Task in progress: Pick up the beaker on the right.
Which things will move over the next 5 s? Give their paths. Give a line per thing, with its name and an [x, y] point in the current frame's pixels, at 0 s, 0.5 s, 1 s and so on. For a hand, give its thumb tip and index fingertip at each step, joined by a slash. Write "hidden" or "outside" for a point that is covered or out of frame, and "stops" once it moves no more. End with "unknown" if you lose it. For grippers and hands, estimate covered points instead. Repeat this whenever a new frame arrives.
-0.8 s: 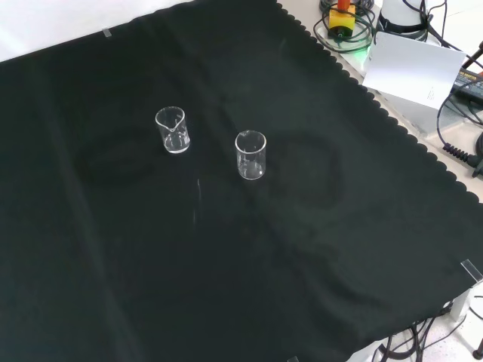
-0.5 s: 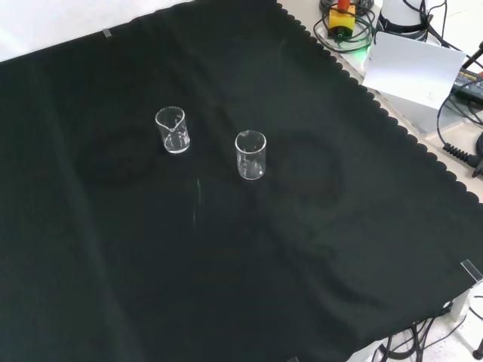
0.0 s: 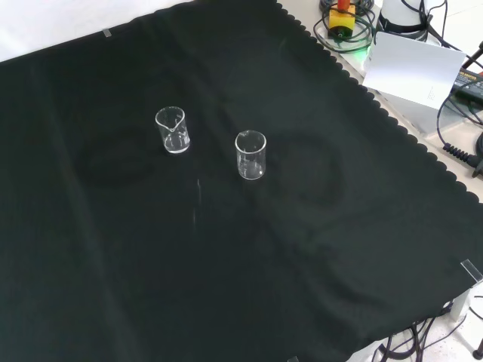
white and black robot hand: outside outside outside outside [190, 48]/[139, 36] [177, 81]/[129, 75] [181, 101]/[132, 99] [186, 105]/[133, 106] [193, 115]/[140, 117] [196, 123]/[146, 127] [196, 128]/[150, 134]

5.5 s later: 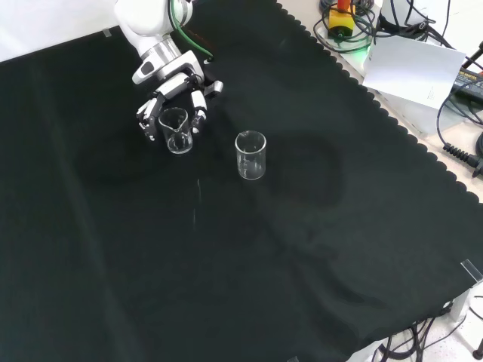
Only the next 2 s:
clear glass beaker with spout: [176, 130] [171, 129] [168, 128] [166, 130] [179, 129]
white and black robot hand: [195, 130]/[151, 138] [189, 128]/[147, 136] [186, 128]/[147, 138] [185, 130]/[146, 140] [198, 130]/[162, 135]

